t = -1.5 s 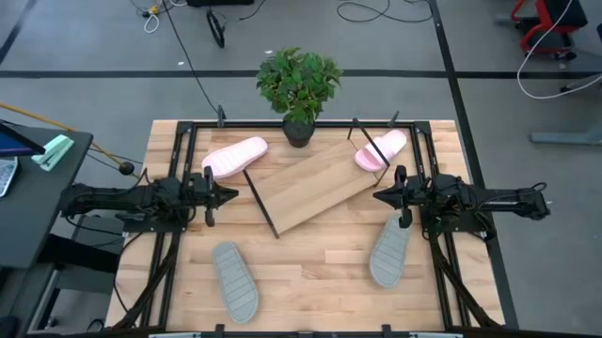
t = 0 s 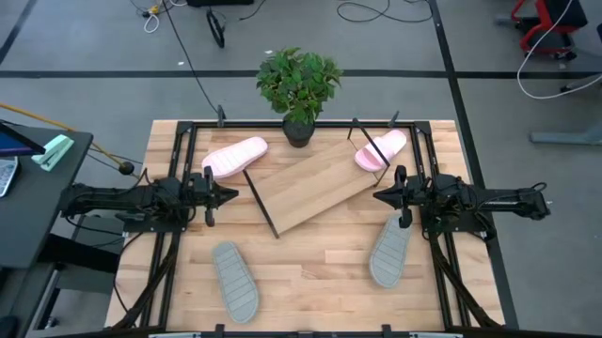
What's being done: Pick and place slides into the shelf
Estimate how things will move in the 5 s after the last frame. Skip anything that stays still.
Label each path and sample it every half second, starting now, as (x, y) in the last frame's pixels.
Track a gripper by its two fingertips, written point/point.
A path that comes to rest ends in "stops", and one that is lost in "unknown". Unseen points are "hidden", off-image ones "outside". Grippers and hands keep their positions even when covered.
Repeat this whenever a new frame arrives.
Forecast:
robot's left gripper: (238, 192)/(239, 194) (239, 192)/(239, 194) (239, 192)/(239, 193) (239, 192)/(239, 194) (239, 192)/(239, 194) (237, 189)/(237, 190) (229, 176)/(229, 178) (221, 168)/(222, 171) (221, 166)/(221, 168) stops
robot's right gripper: (373, 195)/(373, 194) (373, 195)/(373, 194) (373, 195)/(373, 194) (373, 195)/(373, 194) (374, 189)/(374, 188) (385, 178)/(385, 177) (394, 168)/(394, 166) (396, 146)/(399, 142) (400, 141)/(406, 135) (413, 123)/(421, 119) (409, 118)/(416, 115)

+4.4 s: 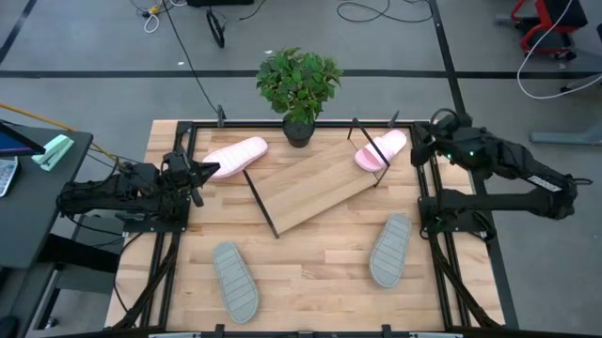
robot's right gripper: (412, 128)/(419, 123) (409, 118)/(416, 115) (401, 123)/(408, 120) (385, 134)/(391, 130) (382, 128)/(389, 125) (381, 130)/(389, 129) (377, 132)/(389, 132) (378, 139)/(391, 139) (374, 141)/(385, 142) (376, 141)/(384, 142) (380, 141)/(383, 141)

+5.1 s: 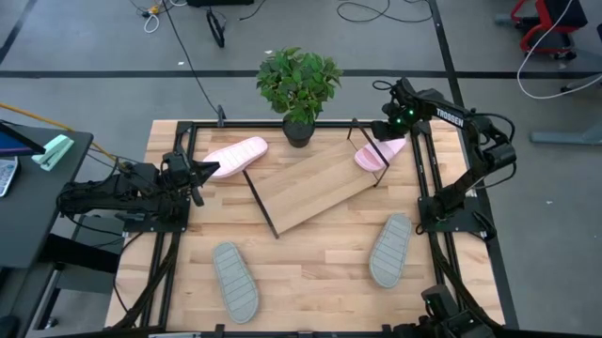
pink slide sandal: (381, 150) (381, 150) (381, 150) (382, 151) (386, 147) (394, 135) (401, 119) (397, 98) (373, 118) (359, 142) (355, 151)
robot's right gripper: (381, 141)/(384, 141) (377, 142)/(386, 141) (374, 148)/(384, 148) (378, 147)/(380, 147) (387, 140)/(387, 140) (392, 129)/(392, 129) (396, 119)/(396, 119) (399, 91)/(400, 90) (371, 130)/(371, 129) (355, 165)/(355, 164) (359, 174)/(359, 173)

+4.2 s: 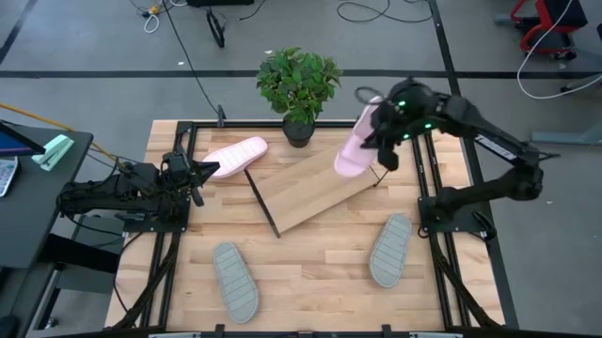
pink slide sandal: (361, 137) (358, 146) (354, 155) (351, 162) (352, 165) (353, 167) stops
robot's right gripper: (360, 147)/(360, 146) (354, 171)/(354, 170) (358, 172)/(358, 172) (357, 173)/(357, 173) (361, 175)/(361, 175) (362, 174)/(362, 173) (362, 177)/(362, 177) (360, 173)/(359, 173) stops

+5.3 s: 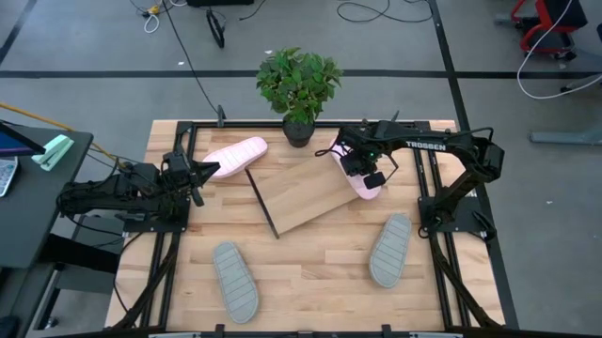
robot's left gripper: (219, 163)/(221, 166) (219, 163)/(221, 166) (219, 163)/(221, 166) (219, 163)/(221, 166) (221, 161)/(222, 165) (218, 140)/(221, 143) (211, 124)/(215, 126) (206, 139)/(211, 140) (205, 137)/(209, 139) (202, 144)/(211, 146) (206, 153)/(219, 154)
robot's right gripper: (361, 170)/(358, 164) (361, 170)/(357, 160) (364, 165)/(361, 155) (360, 190)/(360, 180) (353, 203)/(352, 196) (352, 201)/(351, 194) (352, 201)/(351, 194) (356, 203)/(354, 195) stops

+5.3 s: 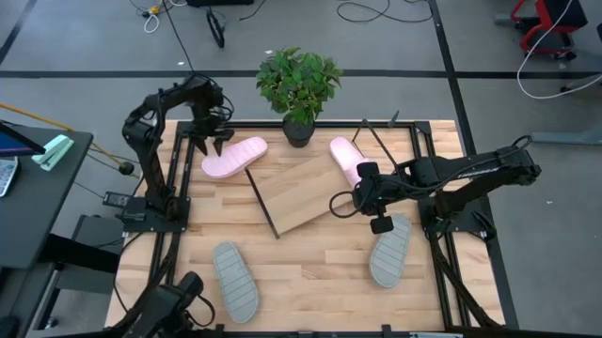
pink slide sandal: (234, 157) (235, 157) (235, 158) (235, 159) (234, 161) (233, 164) (233, 135) (226, 113) (219, 138) (228, 170) (227, 168)
robot's left gripper: (205, 155)/(218, 156) (207, 153)/(220, 153) (213, 155)/(226, 155) (222, 153)/(234, 155) (224, 162)/(232, 164) (224, 163)/(226, 164) (226, 133)/(226, 133) (213, 102)/(213, 102) (202, 87)/(202, 87) (202, 97)/(203, 98) (208, 134)/(213, 138)

